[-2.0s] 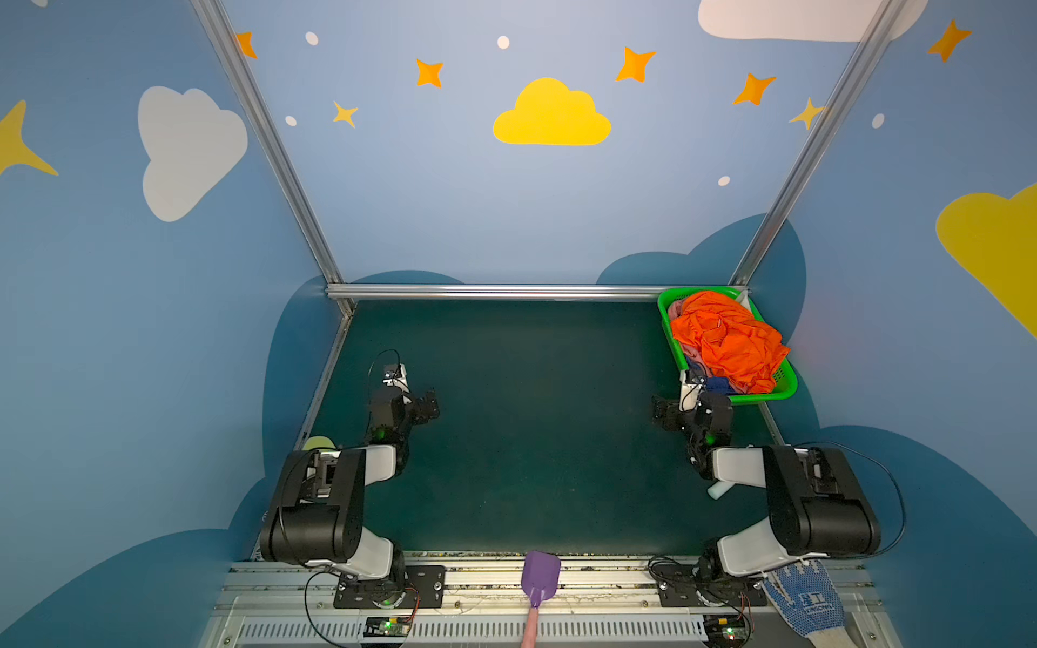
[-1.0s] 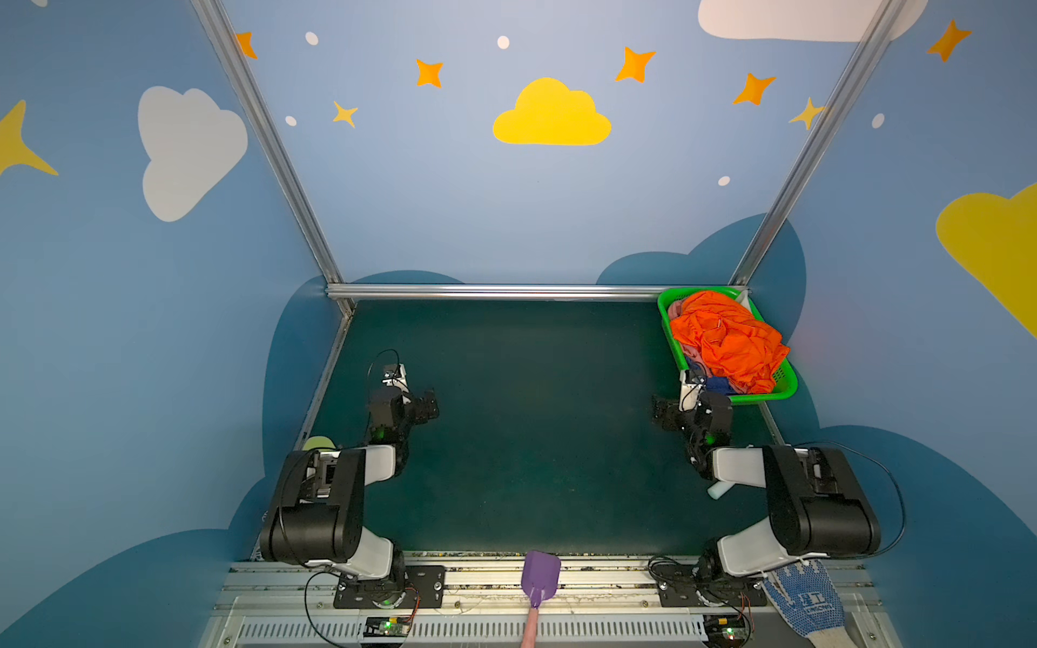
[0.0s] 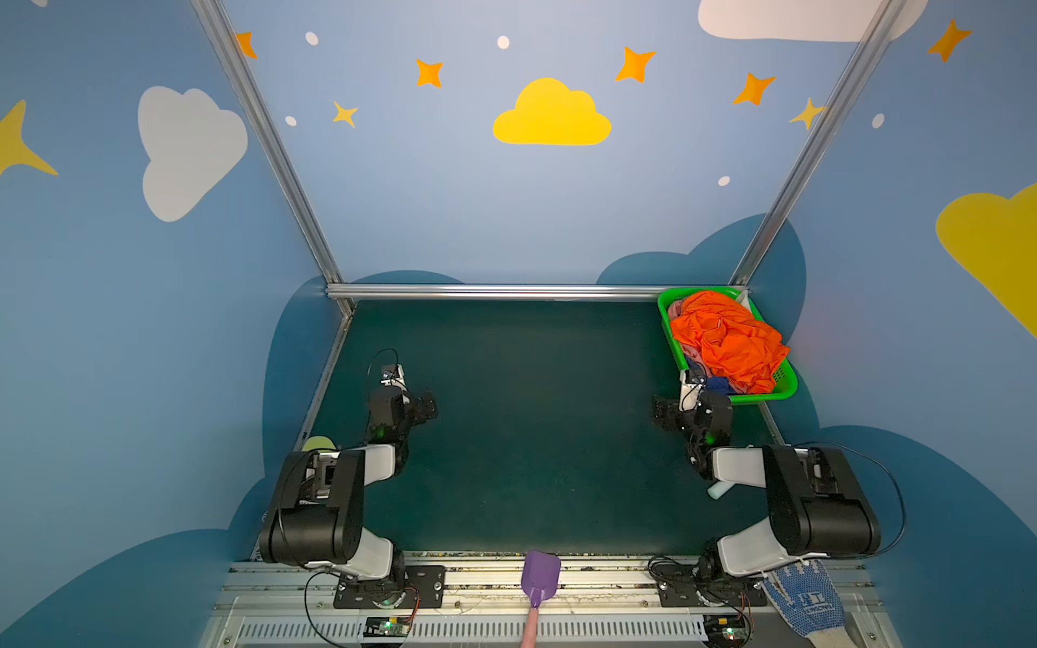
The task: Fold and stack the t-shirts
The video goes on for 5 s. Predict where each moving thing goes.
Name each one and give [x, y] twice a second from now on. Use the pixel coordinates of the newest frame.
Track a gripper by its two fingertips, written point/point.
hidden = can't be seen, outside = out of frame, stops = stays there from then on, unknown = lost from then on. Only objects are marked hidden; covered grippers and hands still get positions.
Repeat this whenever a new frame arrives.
orange t-shirt: [729, 339] [729, 339] [729, 339] [729, 339] [729, 339] [729, 339] [729, 339] [728, 339] [703, 340] [655, 346] [618, 348]
robot's left gripper: [392, 395]/[430, 392] [385, 370]/[425, 364] [385, 337]/[422, 327] [414, 368]/[446, 359] [418, 374]/[449, 364] stops
robot's right gripper: [654, 397]/[689, 397] [654, 383]/[688, 381] [669, 360]/[708, 363] [686, 331]/[726, 340] [705, 334]/[727, 341] [704, 335]/[712, 338] [706, 338]/[706, 338] [698, 324]/[699, 325] [676, 292]/[676, 292] [615, 281]/[616, 280] [619, 256]/[619, 256]

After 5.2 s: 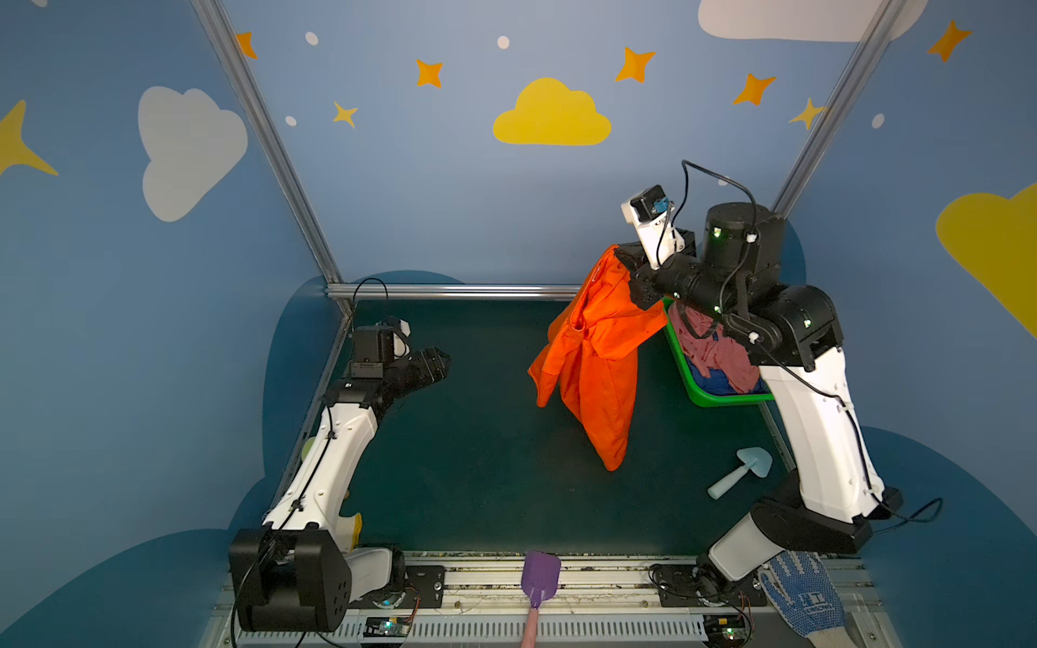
orange t-shirt: [603, 348] [575, 380] [548, 411] stops
robot's left gripper: [422, 368]/[450, 360] [406, 369]/[435, 360] [387, 365]/[418, 355] [447, 378]/[473, 373] [493, 395]/[520, 397] [492, 392]/[512, 400] [491, 383]/[494, 384] [470, 359]/[470, 359] [442, 369]/[442, 369] [432, 384]/[432, 384] [429, 387]/[429, 387]
robot's right gripper: [615, 250]/[616, 250] [481, 342]/[481, 342] [463, 373]/[478, 366] [578, 373]/[595, 373] [624, 407]/[636, 410] [625, 407]/[636, 411] [622, 406]/[633, 410] [623, 416]/[634, 420] [626, 425]/[636, 429] [629, 440]/[641, 444] [625, 439]/[637, 444]

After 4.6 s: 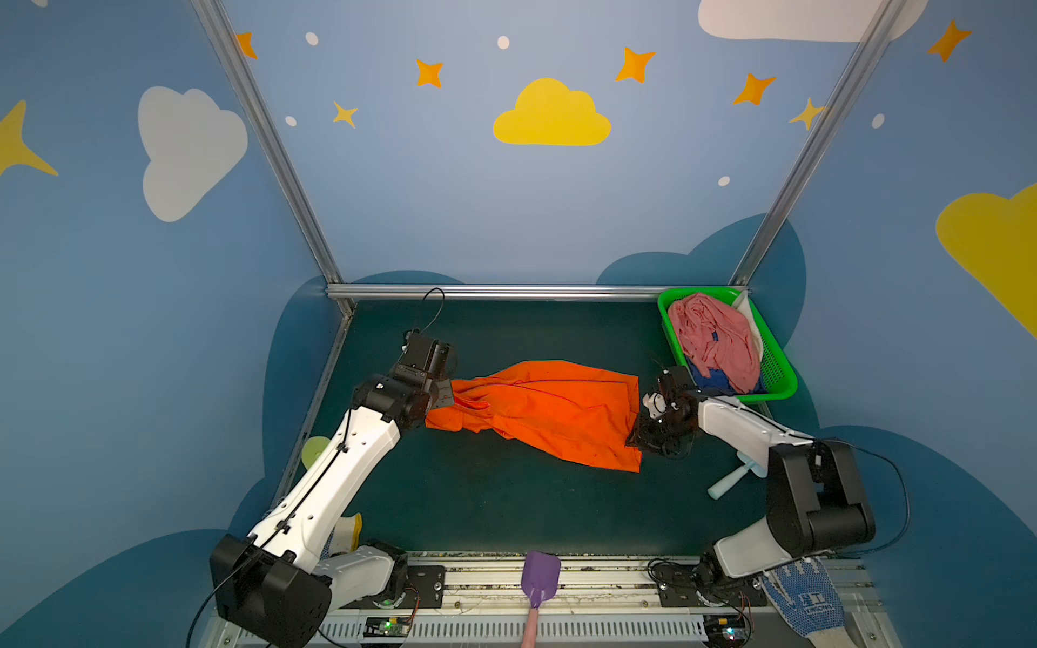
orange t-shirt: [549, 411] [549, 411] [549, 411] [549, 411] [547, 408] [528, 390] [518, 360] [517, 376] [534, 372] [527, 310] [527, 348]
robot's left gripper: [430, 387]/[431, 387] [428, 387]/[429, 387] [425, 386]/[426, 386] [426, 390]/[426, 390] [424, 389]/[425, 389] [409, 336]/[409, 336] [398, 279]/[399, 279] [379, 265]/[380, 265] [428, 221]/[429, 221] [410, 169]/[410, 169] [445, 381]/[445, 381]
robot's right gripper: [627, 443]/[640, 448] [624, 438]/[635, 442] [622, 437]/[629, 441] [621, 438]/[630, 442] [627, 441]/[628, 441] [657, 363]/[658, 363] [685, 314]/[685, 314] [703, 308]/[704, 308] [664, 264]/[665, 264] [675, 222]/[675, 222] [623, 380]/[624, 380]

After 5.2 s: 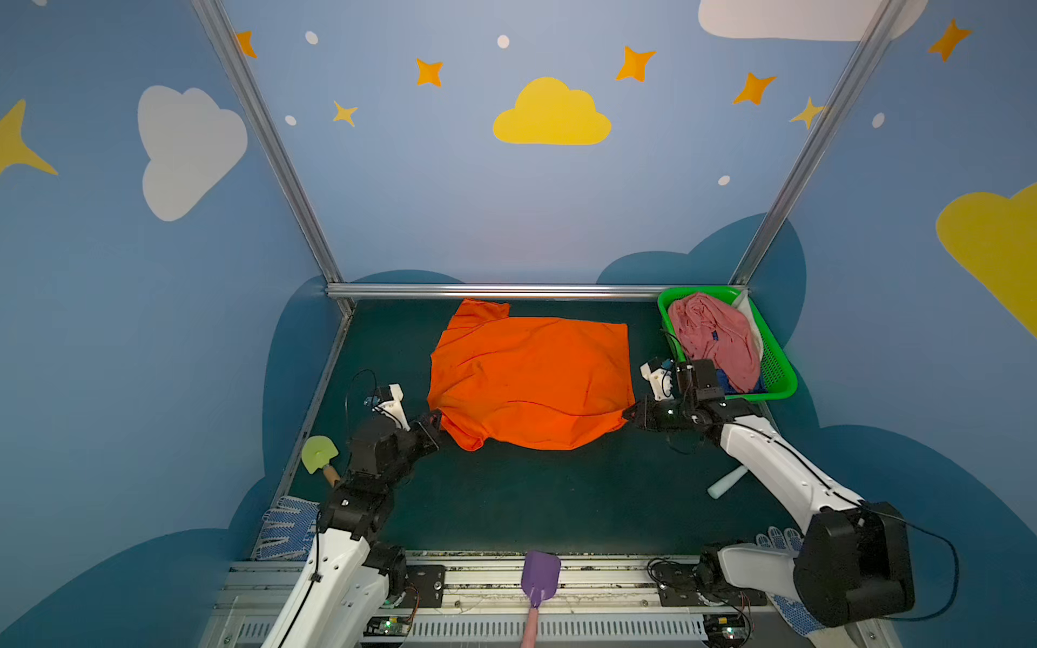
orange t-shirt: [528, 377] [525, 390] [525, 400] [525, 404] [525, 405] [525, 405] [525, 404] [527, 402] [528, 413] [528, 421] [530, 431]
robot's left gripper: [439, 413]/[439, 413] [431, 447]/[431, 446] [419, 474]/[426, 468] [414, 475]/[421, 468] [427, 381]/[434, 376] [454, 355]/[457, 352] [449, 362]/[450, 361] [439, 377]/[441, 376] [436, 396]/[437, 395] [430, 429]/[431, 427] [421, 446]/[423, 443]
robot's right gripper: [625, 414]/[625, 414] [636, 436]/[636, 436] [645, 460]/[646, 460] [646, 460]/[669, 465] [623, 407]/[623, 407] [604, 390]/[608, 391] [606, 392]/[611, 394] [603, 384]/[609, 386] [608, 402]/[616, 405] [610, 407]/[618, 409] [610, 411]/[619, 414]

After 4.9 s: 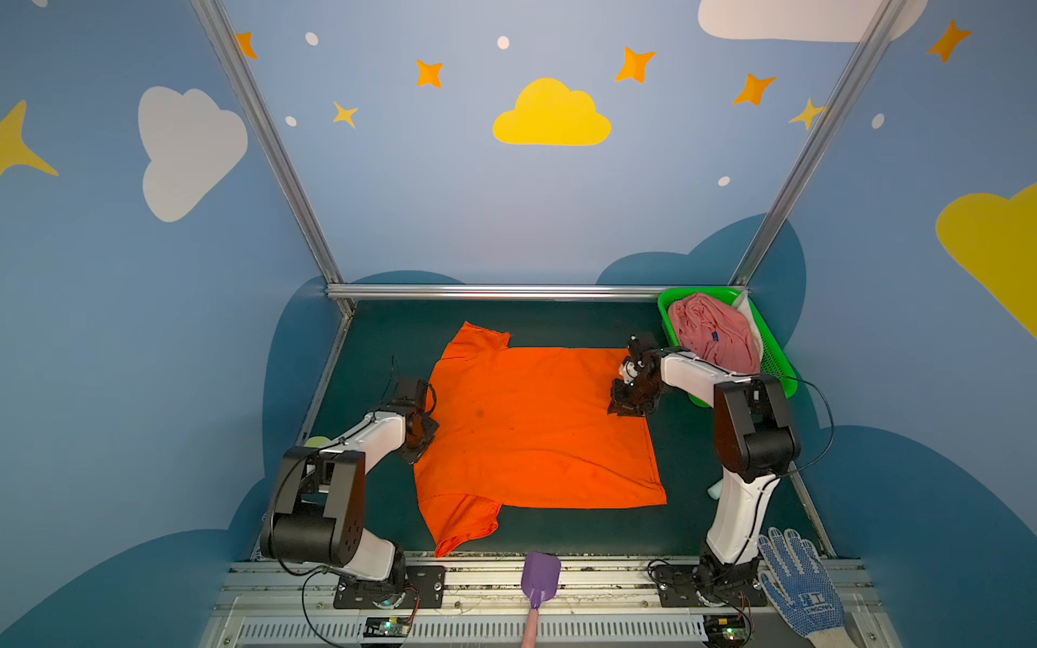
robot's left gripper: [422, 445]/[424, 443] [416, 402]/[424, 394] [430, 347]/[449, 335] [442, 340]/[460, 331] [451, 334]/[467, 325] [460, 327]/[471, 319] [468, 325]/[472, 322] [471, 325]/[471, 325] [472, 321]/[472, 321] [474, 318]/[474, 318] [474, 306]/[474, 306]
robot's right gripper: [610, 411]/[619, 414] [606, 384]/[617, 387] [617, 352]/[629, 357] [622, 346]/[636, 352] [622, 350]/[636, 357] [621, 349]/[634, 356] [620, 348]/[631, 354] [624, 352]/[624, 352] [624, 347]/[624, 347] [624, 328]/[624, 329] [623, 340]/[623, 340]

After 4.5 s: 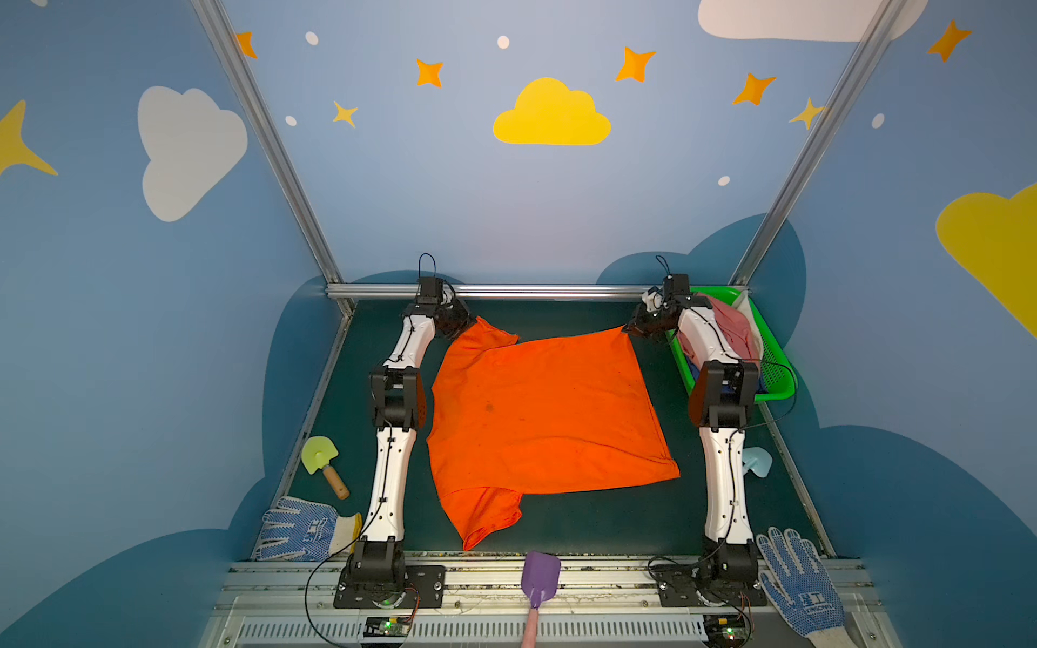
robot's left gripper: [474, 318]/[474, 318] [474, 306]/[474, 306] [472, 292]/[472, 292] [464, 311]/[464, 311] [461, 337]/[461, 337] [452, 349]/[452, 349] [450, 371]/[450, 371] [448, 381]/[449, 380] [442, 387]/[451, 382] [464, 345]/[479, 340] [490, 360]/[502, 356]
robot's right gripper: [624, 328]/[624, 329] [623, 340]/[623, 340] [626, 335]/[626, 335] [630, 349]/[630, 349] [634, 368]/[635, 368] [639, 371]/[639, 371] [640, 371]/[641, 371] [639, 375]/[644, 377] [631, 371]/[646, 376] [615, 349]/[627, 352] [607, 374]/[613, 375]

